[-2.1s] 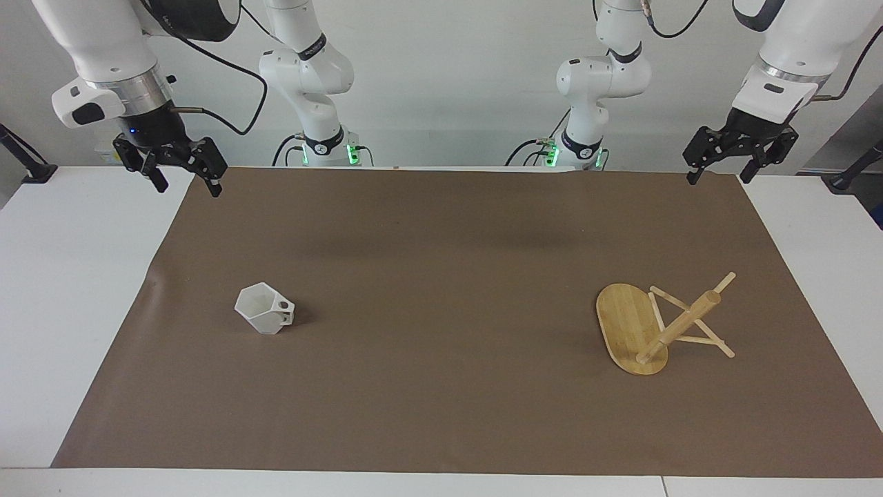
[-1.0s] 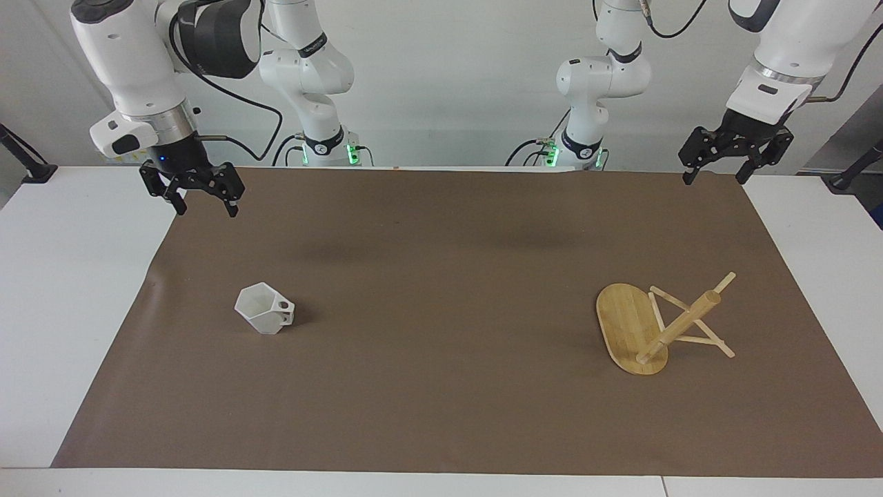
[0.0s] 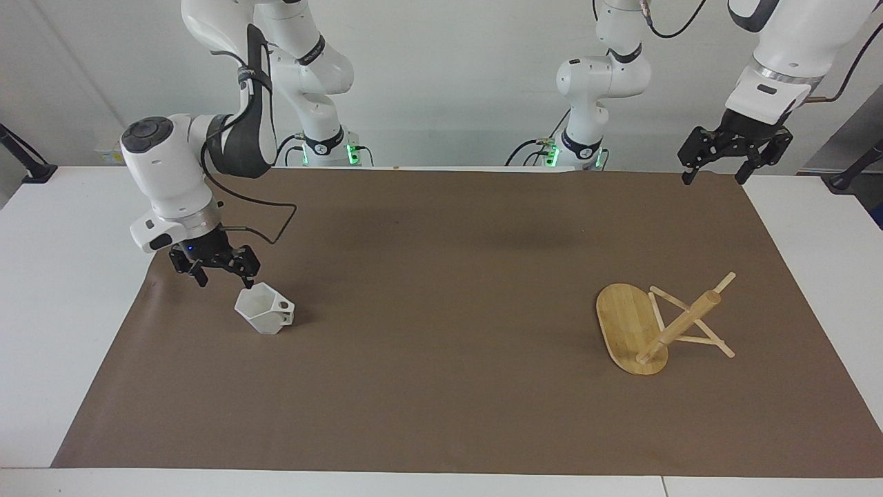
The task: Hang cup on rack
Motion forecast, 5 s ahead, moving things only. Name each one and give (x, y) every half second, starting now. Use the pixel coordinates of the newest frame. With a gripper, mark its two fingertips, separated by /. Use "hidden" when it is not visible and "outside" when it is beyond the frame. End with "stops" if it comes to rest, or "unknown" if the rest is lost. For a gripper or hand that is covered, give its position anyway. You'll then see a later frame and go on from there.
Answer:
white hexagonal cup: (265, 308) (265, 308) (265, 308) (265, 308) (264, 309) (277, 299) (327, 277) (397, 258) (450, 242) (465, 229) (508, 196)
robot's left gripper: (686, 181)/(737, 180) (685, 181)/(736, 181) (684, 181)/(735, 181) (684, 181)/(734, 181) (682, 181)/(733, 181) (682, 181)/(733, 181) (682, 181)/(733, 181) (682, 181)/(732, 181) (678, 179)/(729, 180) (647, 180)/(694, 202) (600, 179)/(632, 210)
robot's right gripper: (208, 289)/(251, 291) (214, 299)/(256, 301) (221, 305)/(261, 308) (232, 308)/(255, 310) (243, 310)/(245, 310) (247, 304)/(248, 304) (301, 282)/(302, 282) (378, 268)/(380, 267) (431, 253)/(432, 252) (454, 232)/(455, 231) (487, 210)/(488, 209)

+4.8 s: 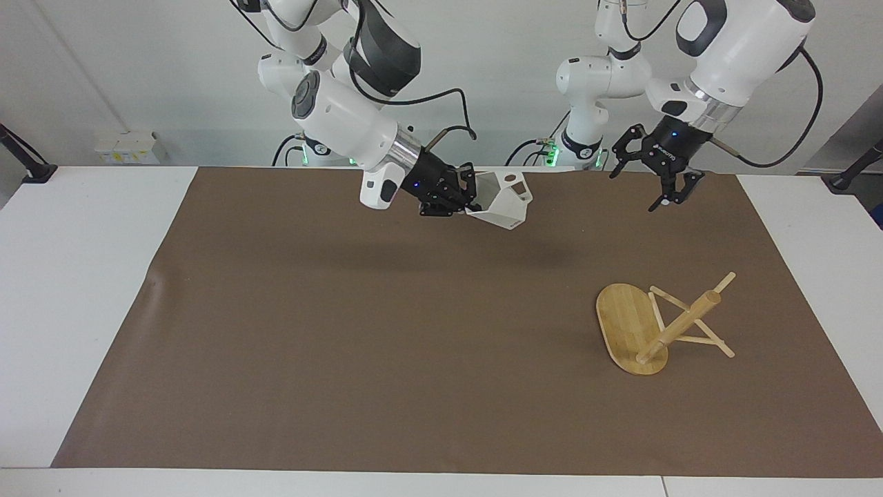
white hexagonal cup: (499, 199) (527, 189) (545, 182) (545, 184) (543, 185) (542, 185) (542, 185) (541, 185) (538, 185) (538, 185) (542, 192)
robot's left gripper: (613, 178)/(650, 209) (573, 176)/(601, 209) (547, 181)/(568, 215) (546, 179)/(565, 214) (543, 177)/(562, 212) (540, 178)/(558, 213) (540, 186)/(555, 213) (540, 186)/(554, 213) (537, 186)/(551, 212) (537, 186)/(552, 213) (543, 191)/(562, 218)
robot's right gripper: (477, 215)/(478, 214) (505, 203)/(507, 202) (524, 195)/(526, 194) (523, 196)/(525, 195) (523, 198)/(525, 197) (523, 199)/(524, 198) (522, 199)/(523, 198) (521, 199)/(522, 198) (514, 203)/(529, 194) (493, 211)/(530, 188) (426, 225)/(466, 203)

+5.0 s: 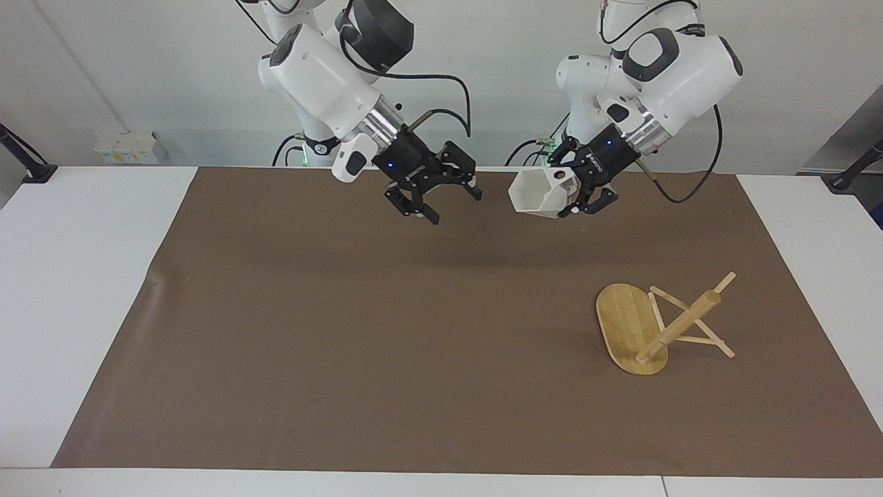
white hexagonal cup: (542, 192) (571, 222) (584, 242) (601, 279) (611, 287) (627, 295) (635, 302) (632, 303) (634, 306) (645, 311) (648, 314)
robot's left gripper: (543, 191)/(562, 218) (570, 216)/(599, 236) (571, 248)/(603, 264) (579, 269)/(612, 282) (599, 278)/(632, 288) (606, 285)/(637, 293) (603, 287)/(634, 296) (601, 287)/(633, 296) (606, 291)/(637, 299) (614, 295)/(642, 301) (623, 303)/(646, 307)
robot's right gripper: (426, 225)/(466, 203) (322, 246)/(367, 238) (224, 252)/(273, 254) (185, 239)/(233, 244) (179, 223)/(227, 230) (169, 213)/(218, 218) (157, 204)/(209, 206) (160, 202)/(212, 204) (172, 204)/(221, 204) stops

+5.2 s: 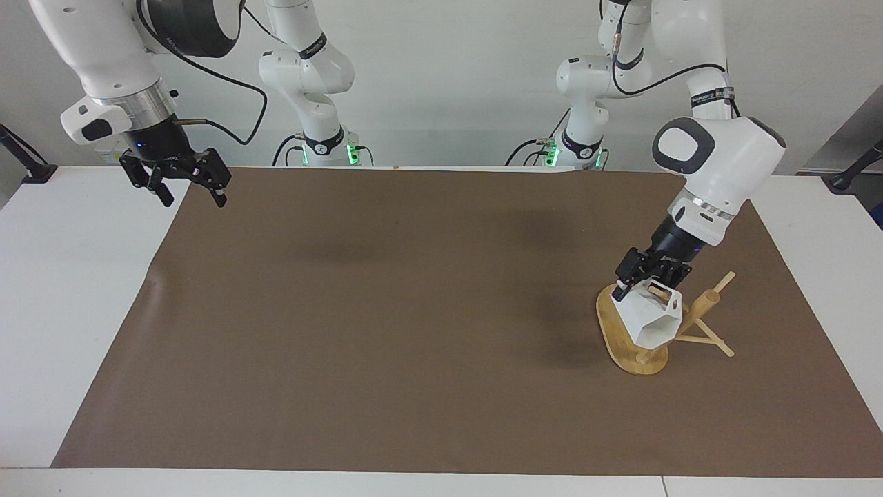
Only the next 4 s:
robot's left gripper: (629, 307)/(652, 310) (621, 304)/(649, 308) (625, 284)/(665, 292) (628, 238)/(674, 246) (624, 199)/(671, 208) (637, 178)/(686, 188) (645, 176)/(695, 183) (651, 177)/(701, 182) (653, 179)/(704, 183)

